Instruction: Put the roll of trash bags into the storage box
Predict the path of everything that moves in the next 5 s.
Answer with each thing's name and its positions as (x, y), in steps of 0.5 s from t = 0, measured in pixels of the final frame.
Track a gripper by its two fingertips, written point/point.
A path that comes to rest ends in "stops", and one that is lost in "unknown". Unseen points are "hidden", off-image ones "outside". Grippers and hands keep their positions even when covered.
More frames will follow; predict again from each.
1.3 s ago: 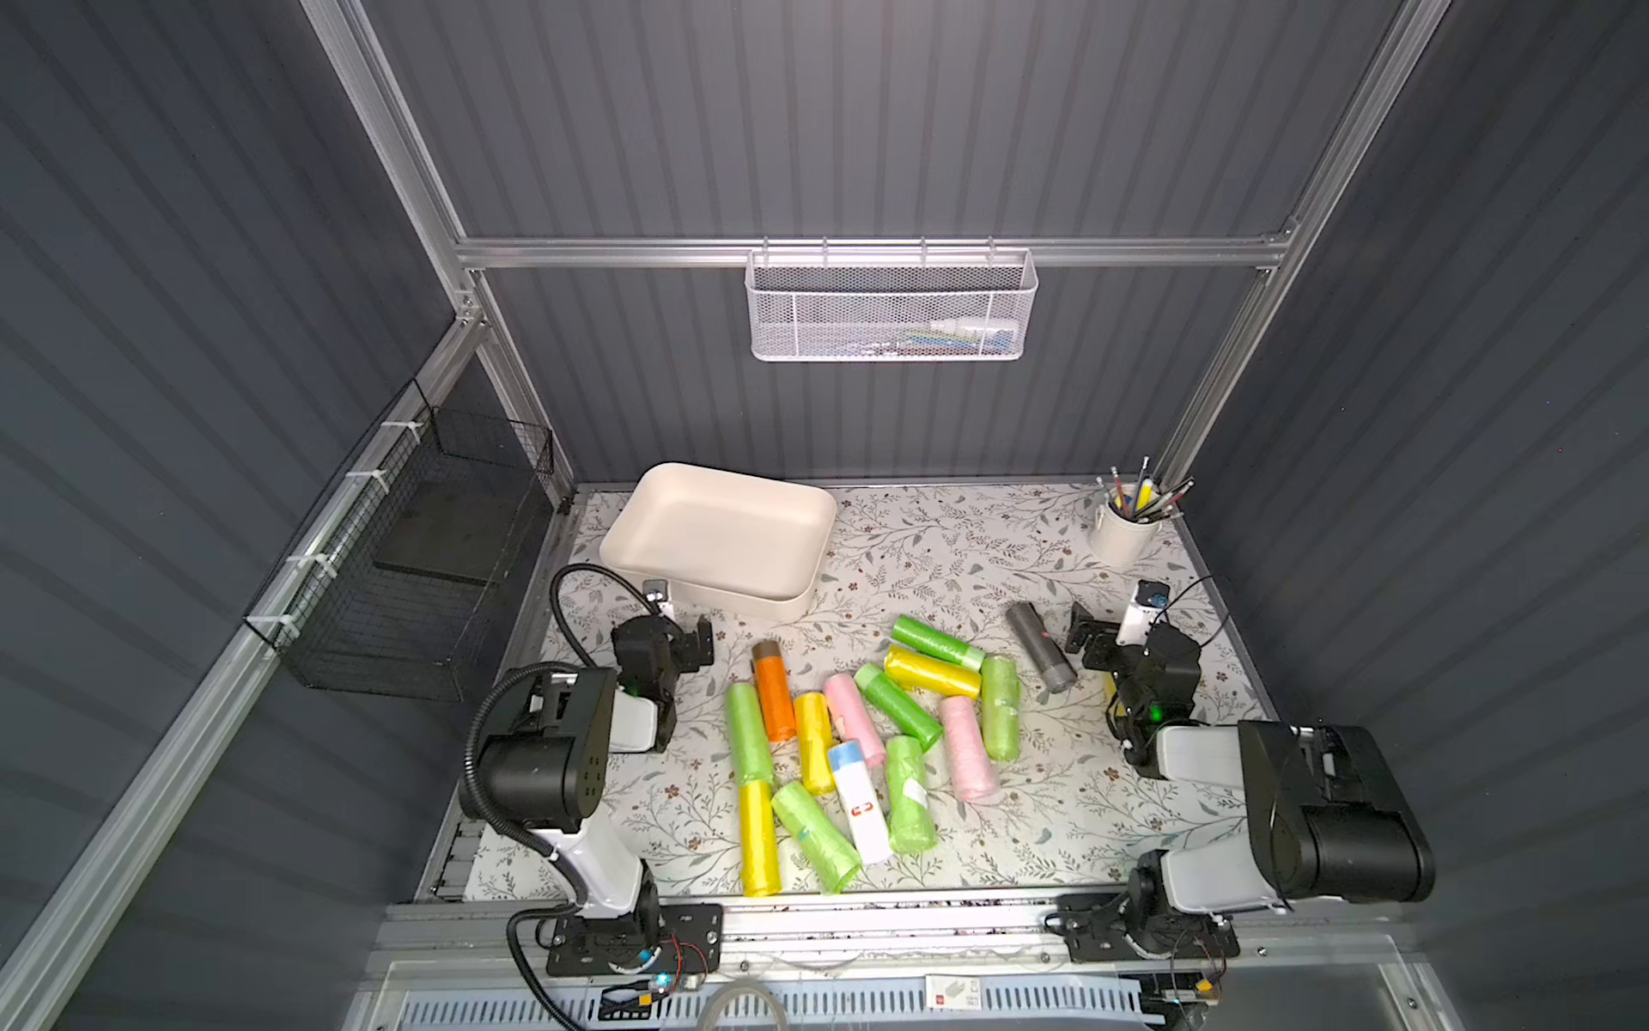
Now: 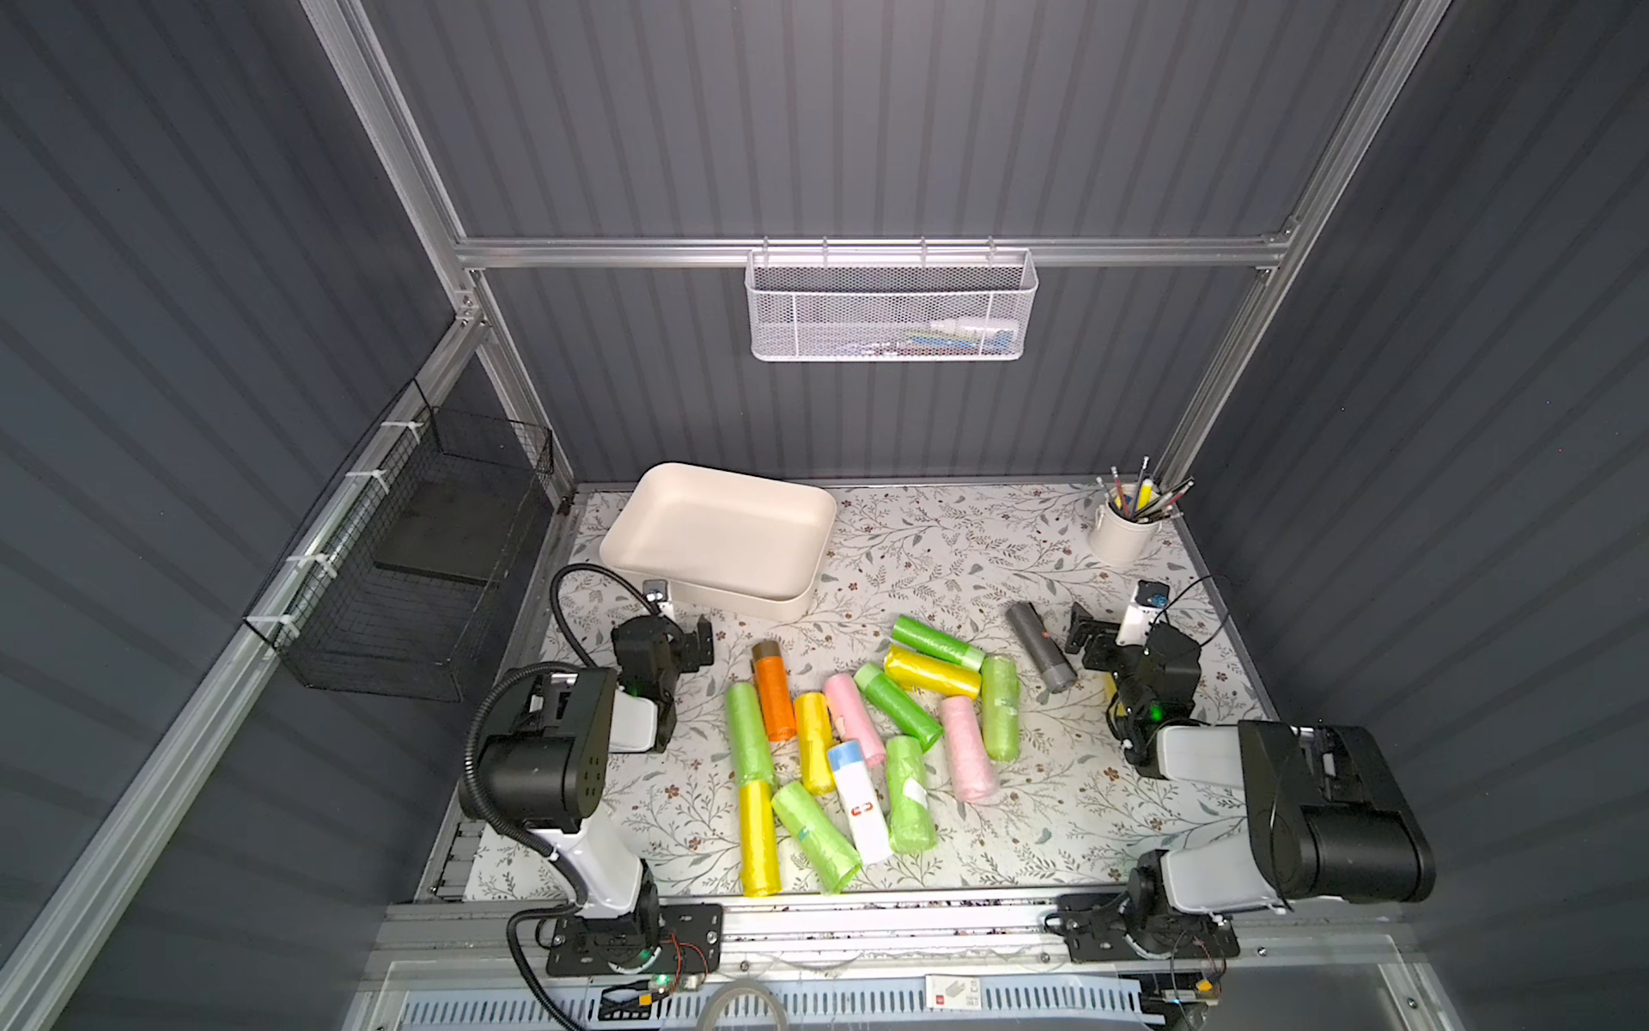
cream storage box: (721, 541) (721, 541) (721, 541) (721, 541) (721, 541) (721, 541) (750, 544) (786, 548) stops
left gripper: (706, 619)/(678, 621) (726, 586)/(711, 604) (746, 554)/(744, 586) (772, 530)/(779, 574) (818, 539)/(822, 583) (864, 547)/(865, 591) (900, 550)/(901, 593) (933, 551)/(936, 593) (879, 528)/(881, 577) (824, 567)/(829, 618) (814, 580)/(819, 631)
right gripper: (1074, 606)/(1067, 647) (1074, 589)/(1067, 629) (1074, 573)/(1067, 612) (1072, 562)/(1066, 601) (1062, 575)/(1062, 615) (1051, 588)/(1057, 629) (1050, 597)/(1060, 638) (1051, 605)/(1064, 646) (1015, 562)/(997, 593) (947, 541)/(929, 572) (902, 536)/(889, 570)

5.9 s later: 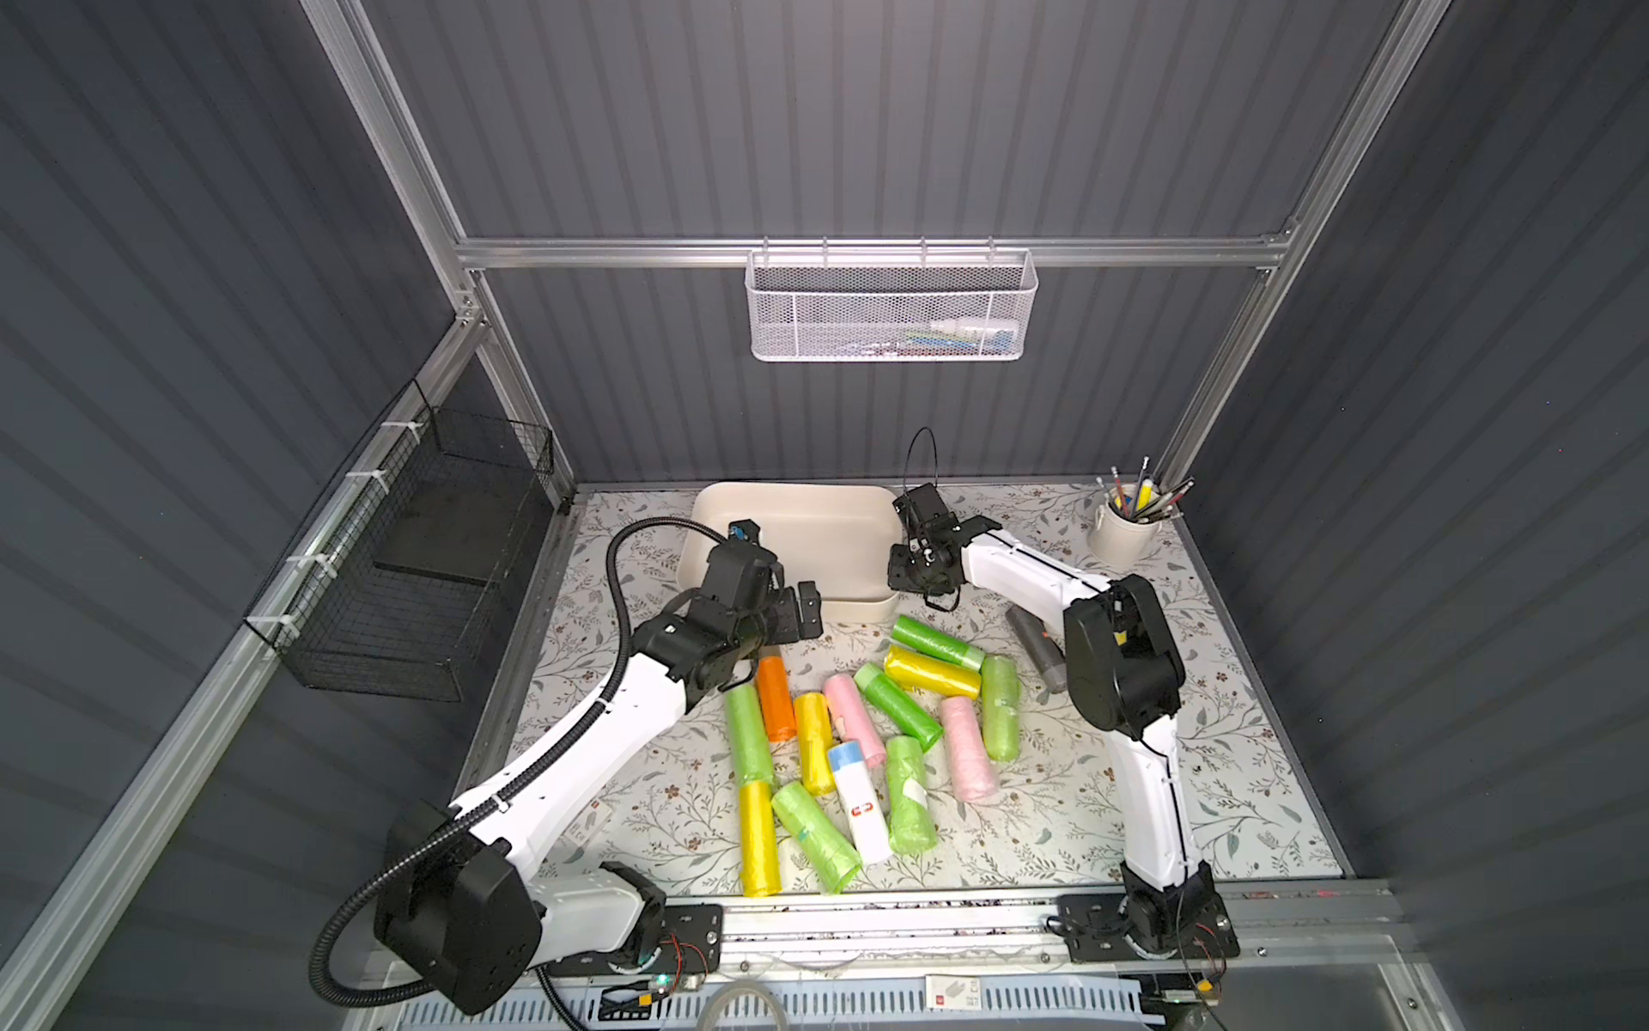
cream storage box: (791, 549) (803, 554) (842, 568) (861, 570) stops
yellow trash bag roll: (760, 838) (760, 838) (760, 838) (760, 838) (760, 838) (760, 838) (760, 838) (760, 838) (760, 838) (755, 838) (758, 803)
bright green trash bag roll: (938, 642) (945, 645) (986, 662) (1002, 668) stops
light green trash bag roll: (1000, 706) (1004, 708) (1026, 719) stops
left gripper: (817, 583)/(822, 634) (814, 583)/(819, 634) (810, 590)/(815, 640) (794, 601)/(799, 653) (766, 651)/(771, 703) (762, 699)/(767, 750) (765, 737)/(769, 789) (773, 765)/(776, 816) (778, 780)/(779, 829) (775, 789)/(774, 830) (781, 761)/(778, 796)
right gripper: (894, 549)/(891, 585) (902, 557)/(902, 591) (937, 568)/(937, 605) (952, 550)/(952, 592) (951, 544)/(944, 587) (952, 566)/(940, 607) stops

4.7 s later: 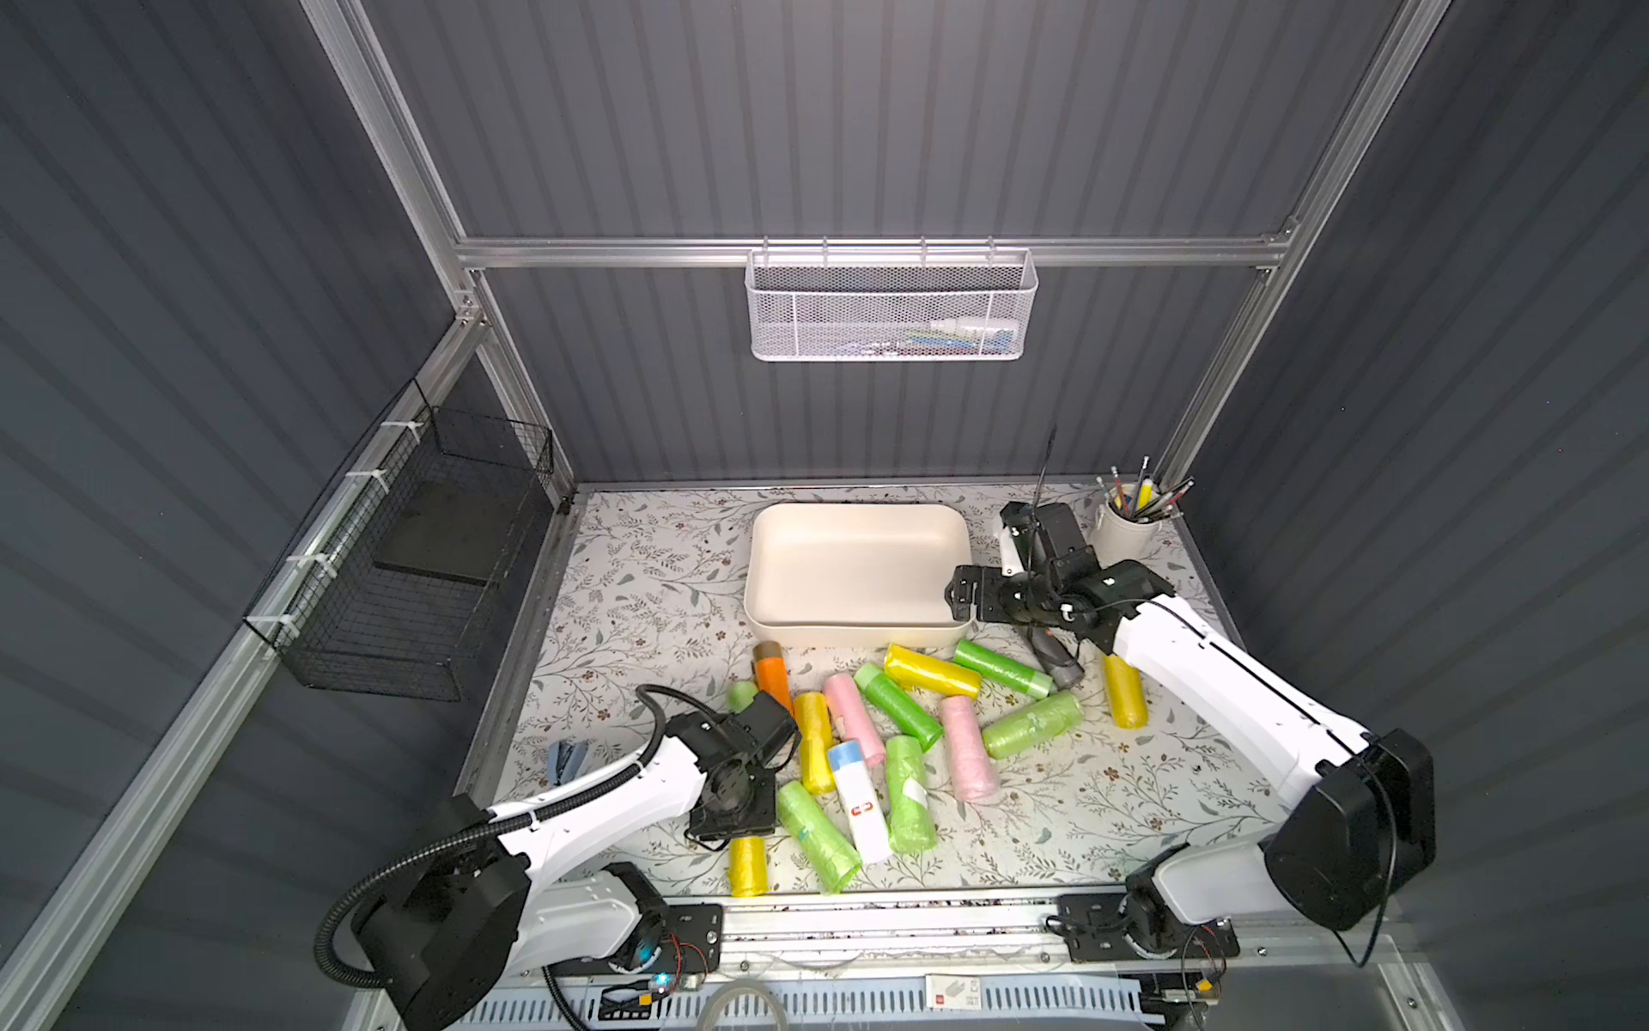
yellow trash bag roll: (750, 838) (764, 772) (779, 707) (794, 642) (816, 592) (813, 559) (802, 563) (778, 580) stops
left gripper: (773, 794)/(770, 830) (788, 732)/(785, 767) (802, 670)/(800, 705) (817, 608)/(814, 642) (839, 560)/(836, 592) (836, 534)/(831, 559) (828, 537)/(820, 563) (807, 554)/(799, 580) (804, 559)/(796, 585) (809, 549)/(804, 588) (810, 535)/(805, 579)
right gripper: (959, 567)/(946, 606) (957, 570)/(937, 606) (955, 572)/(928, 606) (953, 575)/(920, 606) (948, 563)/(914, 594) (957, 558)/(921, 587) (965, 555)/(929, 583) (971, 562)/(935, 585) (977, 562)/(940, 588) stops

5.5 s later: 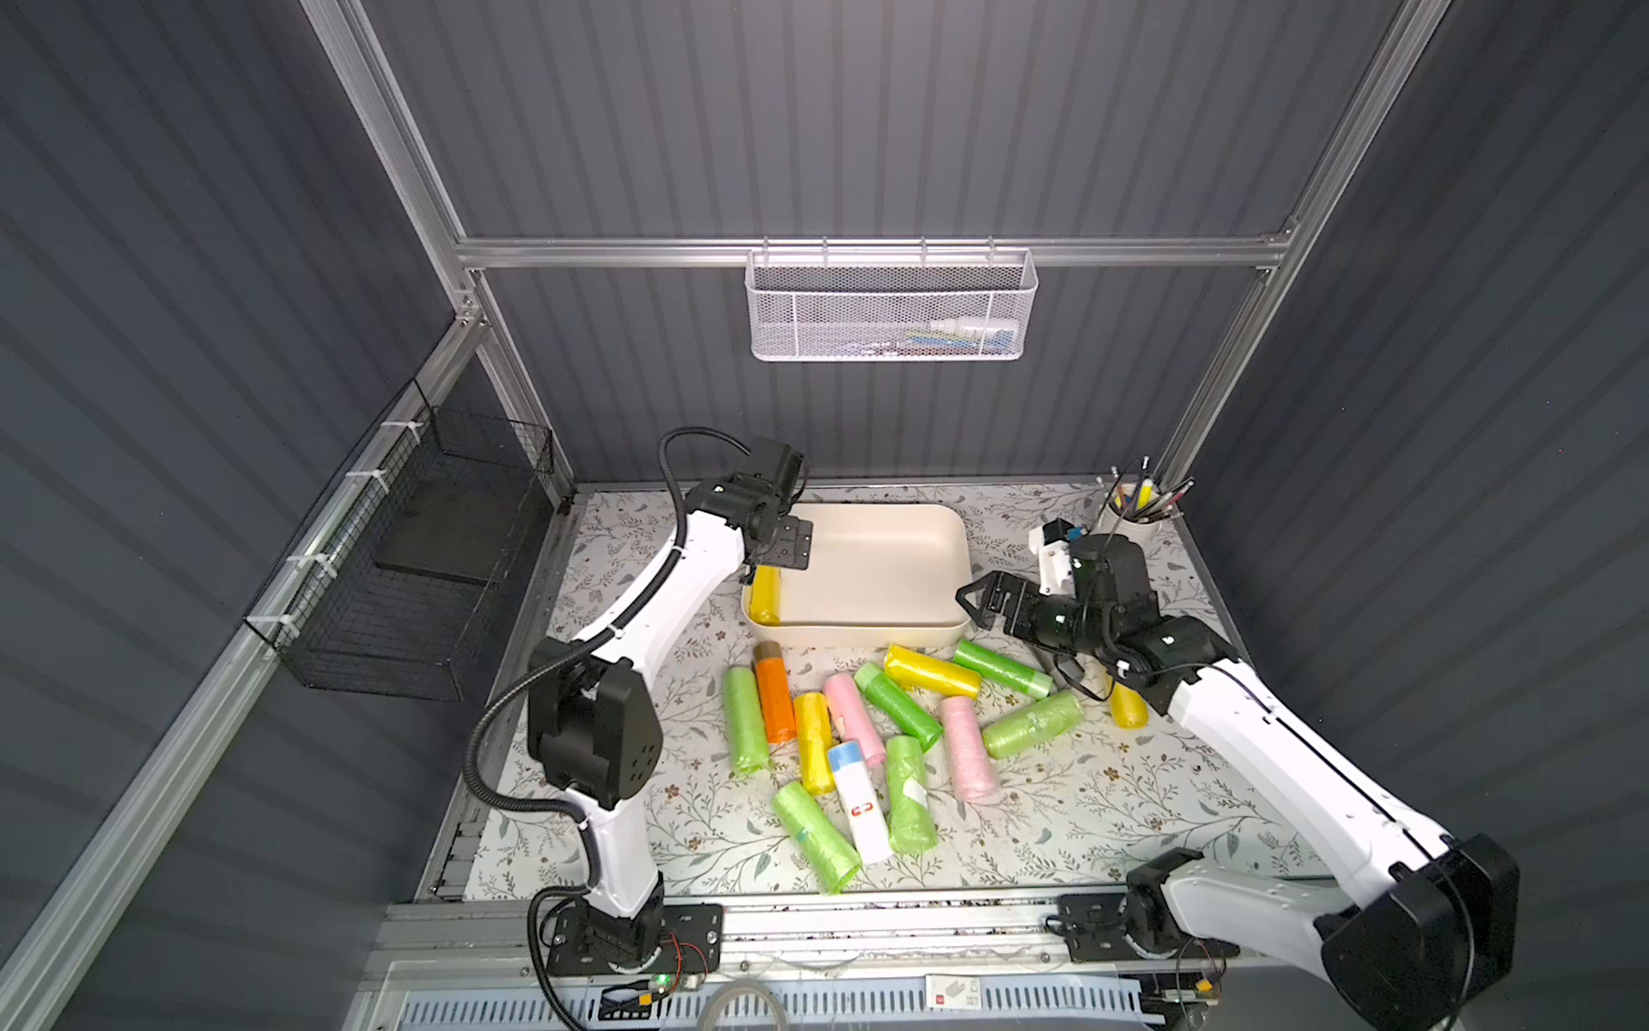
left gripper: (812, 521)/(807, 570) (794, 585)/(794, 636) (784, 633)/(792, 679) (788, 651)/(806, 687) (796, 660)/(822, 688) stops
right gripper: (987, 572)/(956, 598) (950, 601)/(932, 637) (944, 638)/(934, 680) (969, 676)/(960, 721) (959, 691)/(951, 737) (953, 696)/(948, 745) (951, 702)/(948, 751) stops

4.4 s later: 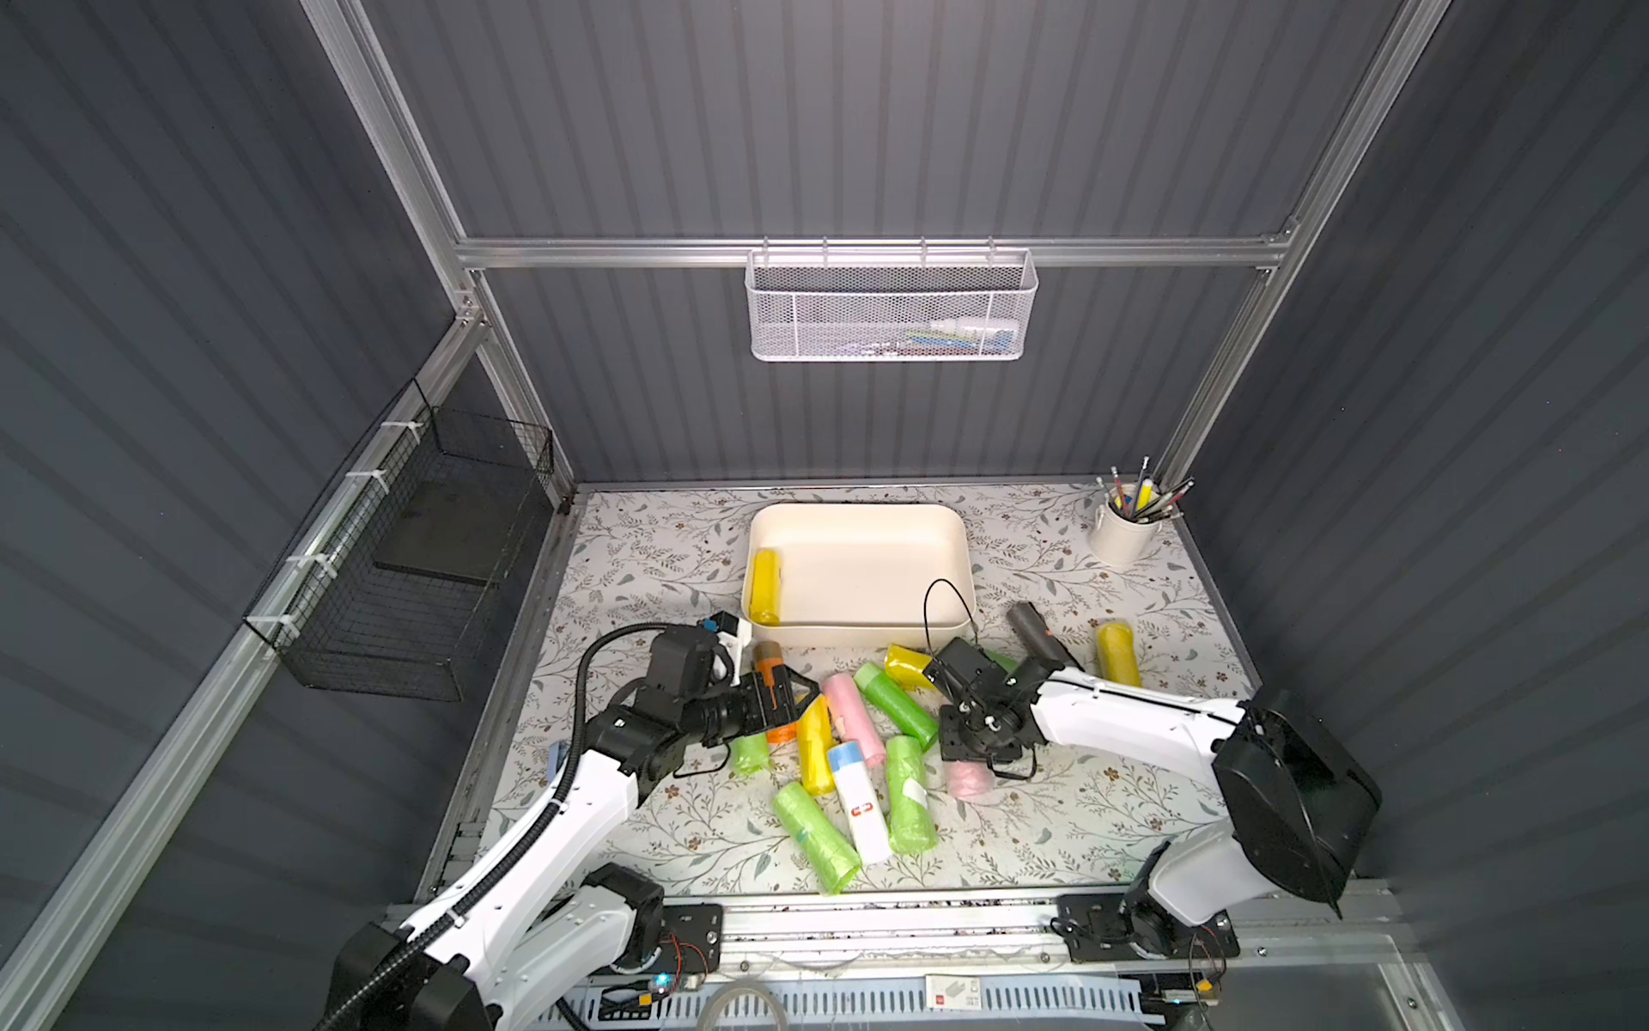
pink trash bag roll: (964, 745) (964, 735) (958, 724) (948, 699) (934, 669) (913, 643) (872, 612) (830, 586) (813, 574) (803, 570) (797, 568)
right gripper: (943, 717)/(943, 755) (946, 709)/(946, 747) (946, 700)/(942, 738) (939, 679)/(934, 716) (926, 651)/(921, 687) (907, 626)/(902, 661) (866, 595)/(861, 628) (825, 568)/(820, 597) (808, 556)/(803, 584) (800, 552)/(795, 580) (795, 550)/(787, 576)

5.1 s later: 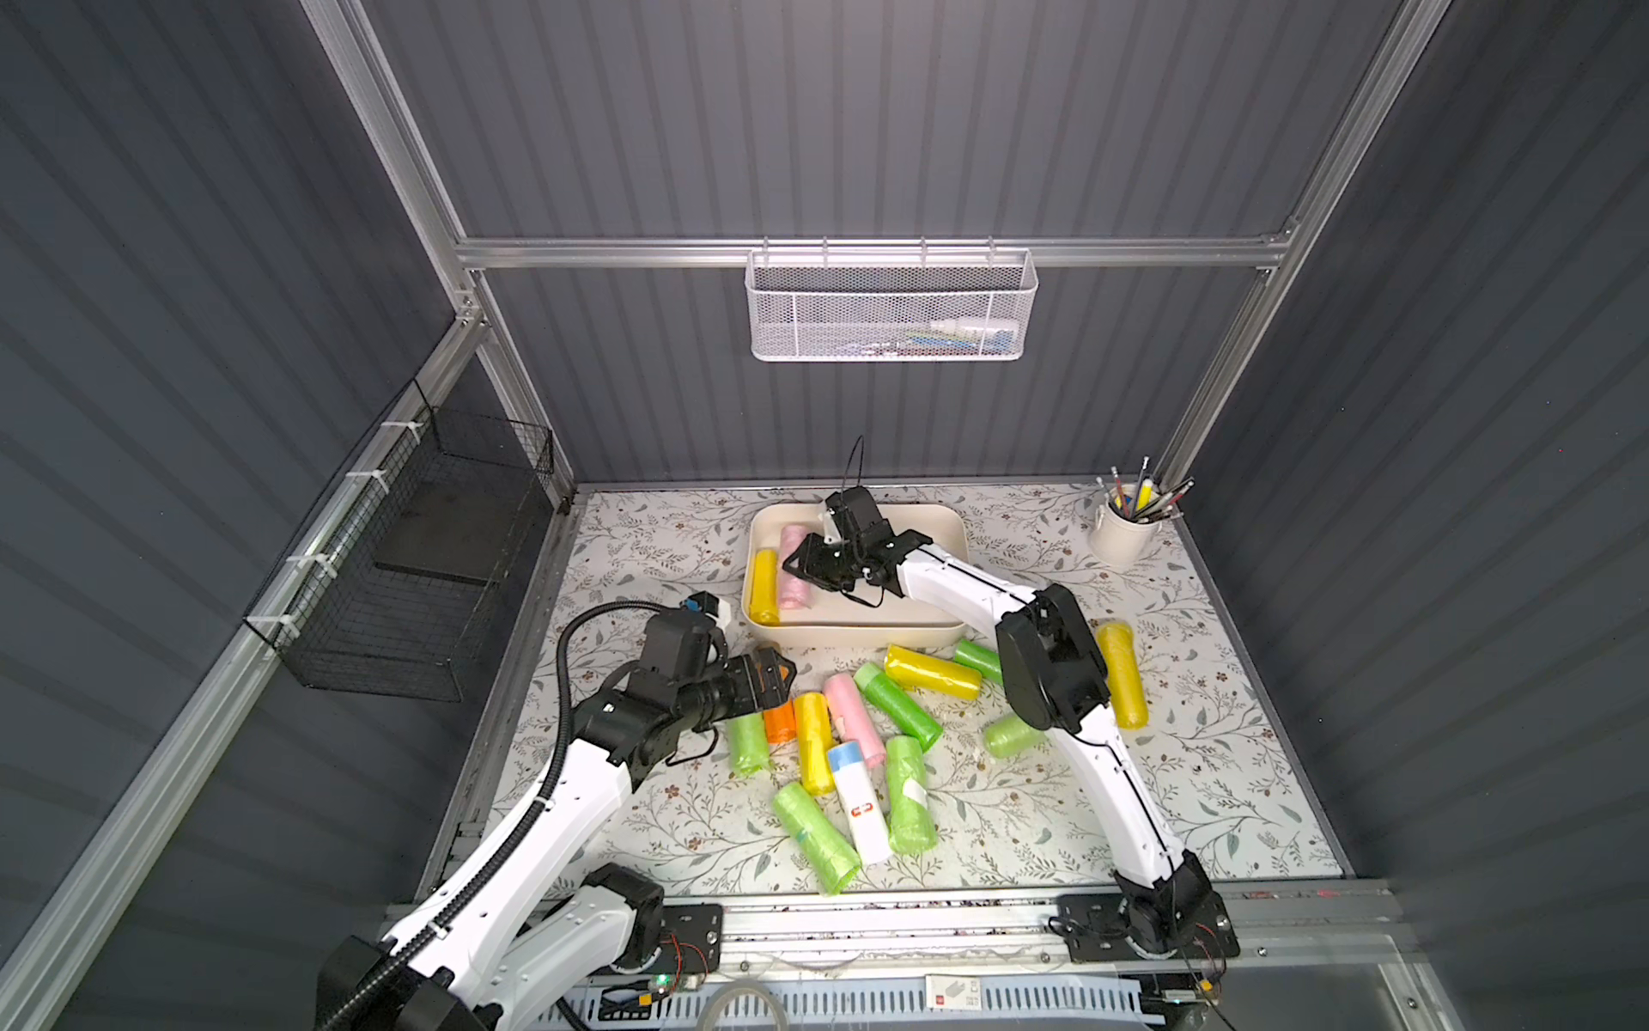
left gripper: (773, 647)/(794, 688) (773, 647)/(794, 688) (768, 649)/(787, 692) (759, 650)/(773, 700) (750, 653)/(762, 706) (747, 667)/(758, 720) (747, 687)/(758, 739) (750, 688)/(760, 737) (752, 691)/(760, 737) stops
right gripper: (794, 549)/(786, 575) (800, 541)/(784, 573) (813, 519)/(793, 552) (849, 499)/(828, 531) (878, 554)/(858, 587) (878, 613)/(862, 650) (859, 667)/(852, 712) (858, 686)/(850, 729) stops

